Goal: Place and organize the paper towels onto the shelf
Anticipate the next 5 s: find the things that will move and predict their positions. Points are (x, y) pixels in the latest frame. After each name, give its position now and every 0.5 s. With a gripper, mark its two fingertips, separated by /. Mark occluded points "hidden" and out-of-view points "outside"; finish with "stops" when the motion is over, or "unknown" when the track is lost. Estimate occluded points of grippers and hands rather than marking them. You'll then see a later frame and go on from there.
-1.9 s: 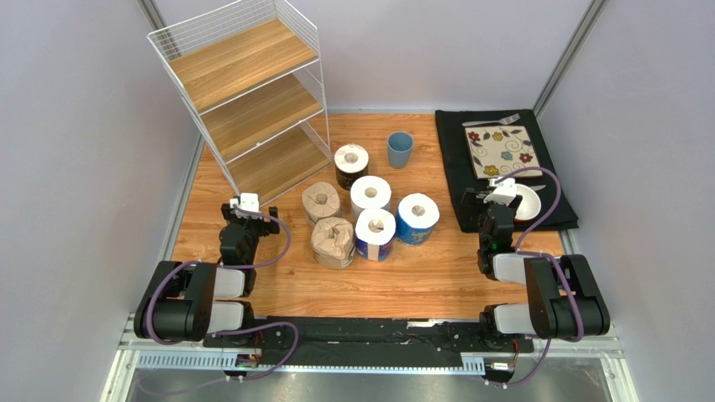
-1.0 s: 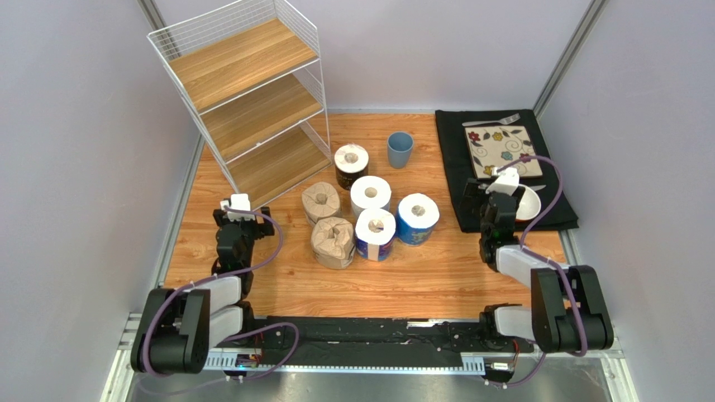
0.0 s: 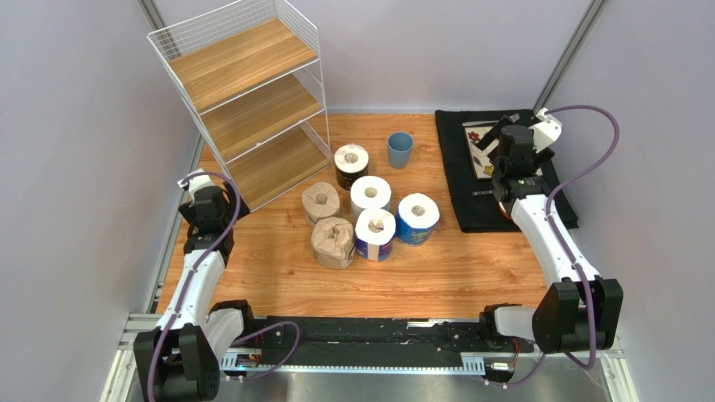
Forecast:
robot's left gripper: (207, 218)/(236, 202) (215, 221)/(243, 206) (218, 228)/(246, 215) (221, 235)/(248, 222) stops
robot's right gripper: (491, 138)/(519, 160) (473, 139)/(501, 157) (392, 147)/(424, 149) (323, 181)/(350, 168) (321, 192)/(347, 180) (323, 198)/(347, 188) (321, 199)/(345, 189) (322, 200)/(344, 191) (321, 199)/(342, 191) stops

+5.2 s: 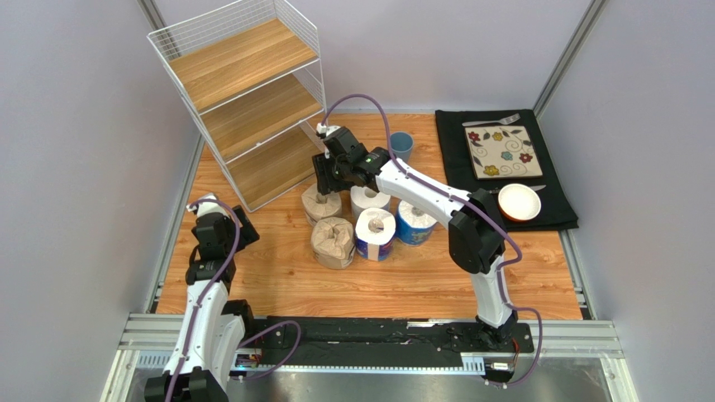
brown paper-wrapped roll: (322, 204) (322, 204) (322, 204) (322, 204) (322, 204) (324, 204) (324, 201) (315, 178) (305, 131) (301, 100) (301, 102)
robot's right gripper: (320, 190)/(334, 185) (316, 178)/(334, 173) (316, 186)/(337, 178) (320, 195)/(338, 188) (323, 201)/(339, 194) (326, 200)/(336, 195) (328, 199)/(337, 195) (320, 169)/(330, 165) (318, 124)/(329, 121) (316, 96)/(326, 93) (313, 94)/(323, 92)

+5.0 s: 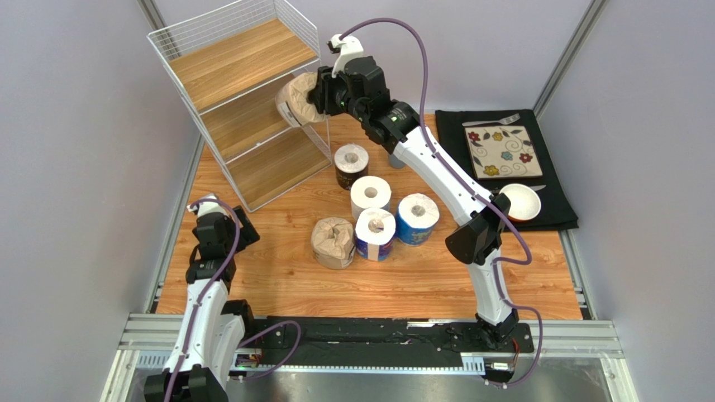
brown paper-wrapped roll: (301, 100) (309, 136) (304, 147) (291, 155) (285, 162) (279, 166) (275, 170) stops
robot's right gripper: (313, 94)/(324, 92) (321, 132)/(331, 129) (315, 141)/(324, 139) (303, 155)/(312, 154) (296, 163)/(304, 162) (285, 161)/(294, 160) (284, 169)/(292, 167) (278, 165)/(291, 163) (272, 166)/(289, 163) (269, 164)/(287, 160) (277, 167)/(296, 162)

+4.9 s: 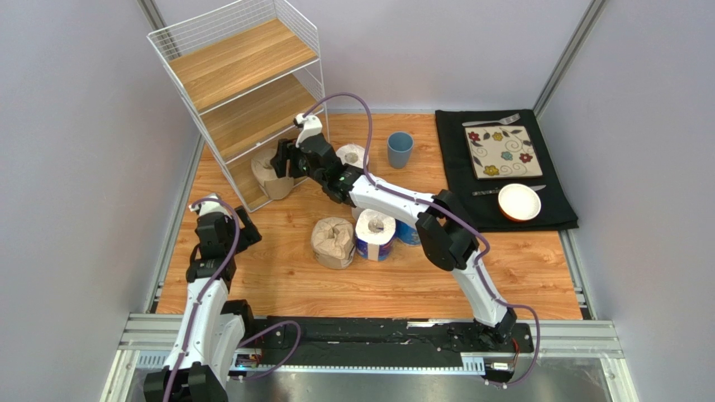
robot's right gripper: (272, 162)/(292, 158) (284, 179)/(303, 174) (282, 183)/(300, 178) (280, 179)/(299, 175) (275, 178)/(294, 173) (278, 192)/(297, 185) (286, 184)/(305, 175) (327, 222)/(345, 209) (336, 228)/(354, 212) (344, 234)/(361, 219) (341, 248)/(352, 237)

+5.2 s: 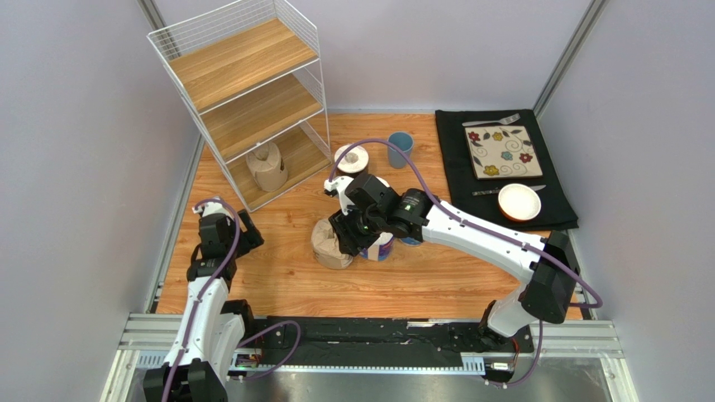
crumpled brown paper-wrapped roll: (334, 242) (334, 242) (334, 242) (334, 242) (334, 242) (334, 242) (334, 242) (334, 242) (334, 238) (322, 206) (313, 174)
robot's right gripper: (342, 251)/(353, 241) (340, 254)/(351, 245) (337, 250)/(347, 242) (337, 246)/(348, 238) (335, 237)/(346, 229) (328, 233)/(344, 221) (335, 229)/(351, 217) (334, 235)/(348, 224) (335, 231)/(343, 224) (326, 191)/(334, 187) (319, 166)/(327, 163)

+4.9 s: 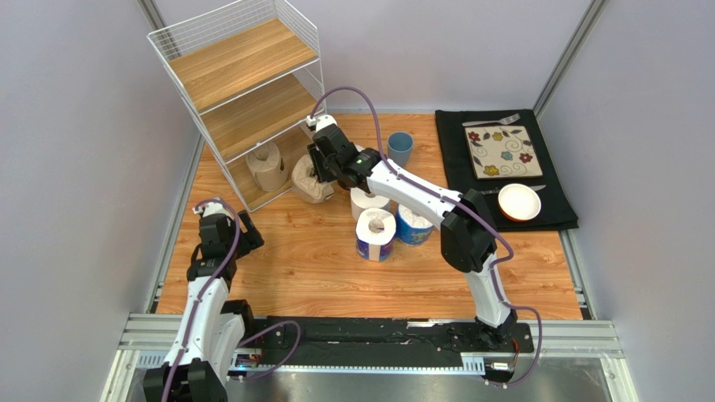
crumpled brown paper-wrapped roll: (313, 179) (312, 158) (303, 153) (298, 151) stops
robot's right gripper: (319, 171)/(328, 168) (319, 153)/(327, 150) (311, 149)/(319, 146) (301, 146)/(319, 140) (298, 146)/(319, 138) (307, 146)/(329, 139) (344, 166)/(368, 160) (334, 148)/(357, 137) (327, 140)/(347, 131) (320, 125)/(329, 121) (326, 124)/(327, 123)

